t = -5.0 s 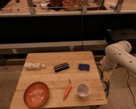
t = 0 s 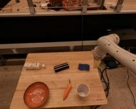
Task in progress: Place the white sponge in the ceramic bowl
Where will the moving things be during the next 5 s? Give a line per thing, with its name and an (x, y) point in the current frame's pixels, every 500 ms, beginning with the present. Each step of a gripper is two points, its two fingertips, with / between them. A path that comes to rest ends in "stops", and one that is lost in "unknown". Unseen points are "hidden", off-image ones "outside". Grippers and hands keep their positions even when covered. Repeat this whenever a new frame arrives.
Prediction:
robot's right gripper: (94, 66)/(92, 53) (93, 67)/(91, 53) (92, 67)/(89, 54) (91, 68)/(88, 55) (91, 68)/(88, 56) (90, 69)/(87, 57) (89, 69)/(87, 58) (88, 69)/(86, 58) (88, 69)/(86, 58) (87, 70)/(85, 58) (86, 70)/(85, 59)

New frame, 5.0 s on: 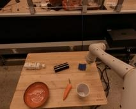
robot's right gripper: (86, 70)/(85, 59) (86, 70)/(84, 59) (86, 71)/(83, 60) (85, 71)/(83, 60) (85, 71)/(82, 60) (84, 70)/(82, 60) (84, 70)/(82, 60) (84, 70)/(82, 59) stops

